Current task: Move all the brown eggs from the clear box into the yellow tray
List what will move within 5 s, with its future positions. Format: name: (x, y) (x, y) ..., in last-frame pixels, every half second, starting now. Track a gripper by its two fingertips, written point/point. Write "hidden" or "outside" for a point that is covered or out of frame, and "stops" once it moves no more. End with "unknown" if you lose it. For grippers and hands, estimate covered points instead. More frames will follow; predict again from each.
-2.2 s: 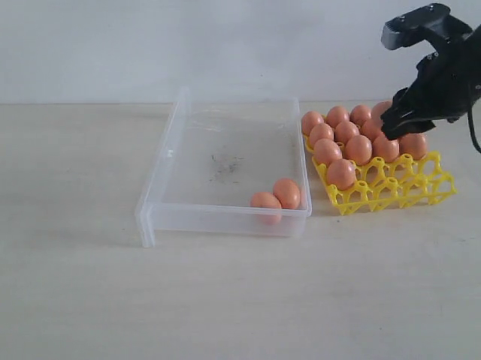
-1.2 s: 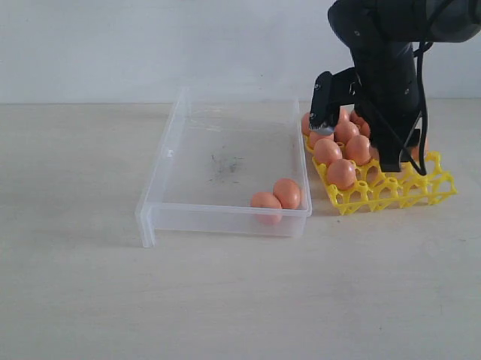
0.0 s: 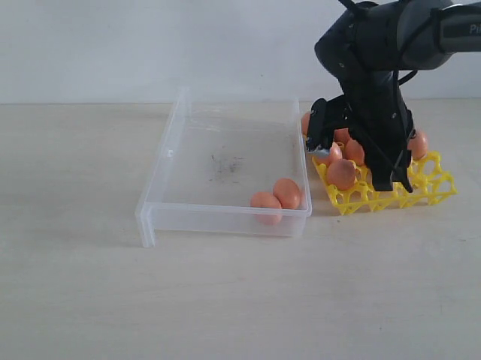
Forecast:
brown egg: (381, 175) (377, 172) (374, 169) (373, 169) (373, 169) (372, 167) stops
robot's right gripper: (395, 178)/(395, 153) (398, 174)/(398, 150) (425, 117)/(434, 75) (387, 159)/(387, 159) (391, 156)/(391, 156) (389, 169)/(389, 169) (371, 141)/(371, 141) (354, 153)/(354, 153) (356, 171)/(357, 170) (334, 63)/(334, 63) (239, 120)/(247, 117)

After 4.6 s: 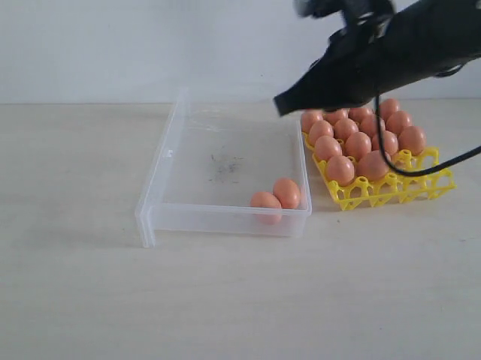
brown egg: (286, 193) (286, 193) (286, 193) (287, 194) (288, 190) (272, 168) (252, 140) (265, 158) (274, 170) (272, 167) (277, 154)
brown egg: (266, 208) (266, 208) (266, 208) (266, 209) (272, 208) (281, 195) (286, 185) stops
robot's right gripper: (299, 98)/(299, 98) (229, 128)/(252, 121) (248, 171)/(271, 163) (247, 198)/(269, 191) (255, 202)/(276, 192) (234, 165)/(238, 163) (215, 154)/(219, 151) (229, 138)/(257, 124) (258, 163)/(285, 145) (252, 175)/(284, 164) (243, 153)/(268, 143)

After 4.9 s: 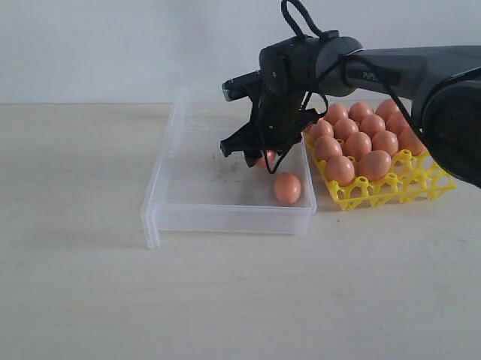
brown egg: (374, 165) (374, 165) (374, 165) (373, 165) (370, 164) (367, 164) (367, 164) (367, 164) (366, 164) (365, 165) (361, 166)
brown egg: (264, 157) (329, 143) (394, 130) (420, 144) (404, 152) (402, 155) (398, 160) (398, 162) (397, 162) (395, 163) (391, 164)
robot's right gripper: (248, 161)/(273, 152) (230, 129)/(254, 115) (364, 137)/(399, 127) (387, 145)/(416, 142) (385, 160)/(413, 157) (379, 154)/(407, 150) (379, 151)/(421, 145) (422, 132)/(425, 132) (417, 163)/(417, 163) (410, 148)/(410, 148) (404, 161)/(404, 161)

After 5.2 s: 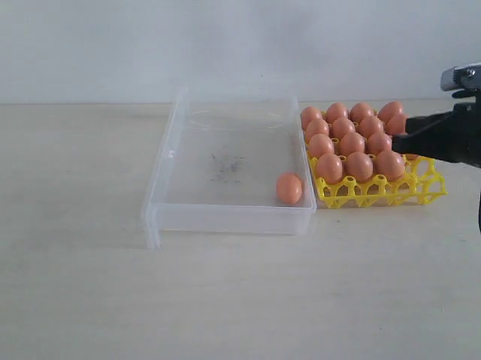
brown egg: (289, 188) (289, 188) (289, 188) (287, 198) (275, 212) (279, 216) (291, 164) (325, 123) (406, 129) (430, 142) (428, 150)
clear plastic box: (231, 168) (231, 168) (231, 168) (247, 173) (250, 174) stops
robot's right gripper: (404, 123)/(404, 123) (265, 126)/(276, 126) (252, 154)/(276, 156) (270, 178)/(297, 178) (252, 194)/(276, 190) (258, 208)/(279, 203) (239, 155)/(256, 140) (311, 122)/(337, 114) (395, 125)/(421, 120) (423, 150)/(443, 150) (419, 146)/(439, 146)

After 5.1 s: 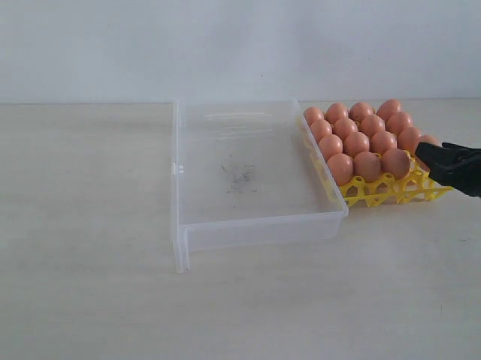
brown egg: (367, 166) (367, 166) (367, 166) (367, 166) (367, 166) (367, 166) (368, 166) (370, 165) (370, 165) (373, 163) (349, 160)
brown egg: (395, 163) (395, 163) (395, 163) (395, 163) (395, 163) (396, 163) (397, 162) (398, 161) (398, 161) (401, 158) (380, 159)
brown egg: (428, 151) (425, 154) (426, 161) (425, 161) (425, 159) (425, 159) (425, 158) (426, 157) (426, 156) (427, 152) (410, 157)
clear plastic box: (250, 177) (250, 177) (250, 177) (250, 177) (250, 177) (250, 177) (250, 177) (250, 177) (250, 177) (250, 177) (236, 178)
yellow egg tray: (374, 161) (374, 161) (374, 161) (374, 161) (374, 161) (374, 161) (375, 160) (376, 160) (376, 160) (377, 158) (362, 155)
robot's right gripper: (418, 149)/(437, 149) (414, 151)/(434, 151) (441, 117)/(446, 116) (415, 172)/(415, 172) (430, 171)/(430, 171) (432, 157)/(432, 157) (441, 171)/(441, 171) (447, 144)/(447, 144) (427, 148)/(427, 148) (426, 163)/(426, 163) (413, 153)/(413, 153)

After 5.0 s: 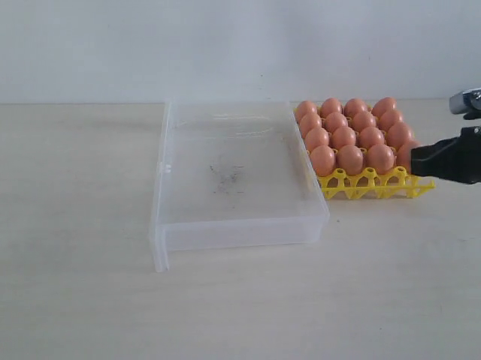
robot's right gripper: (413, 153)/(413, 153) outside outside outside outside outside outside outside outside stops

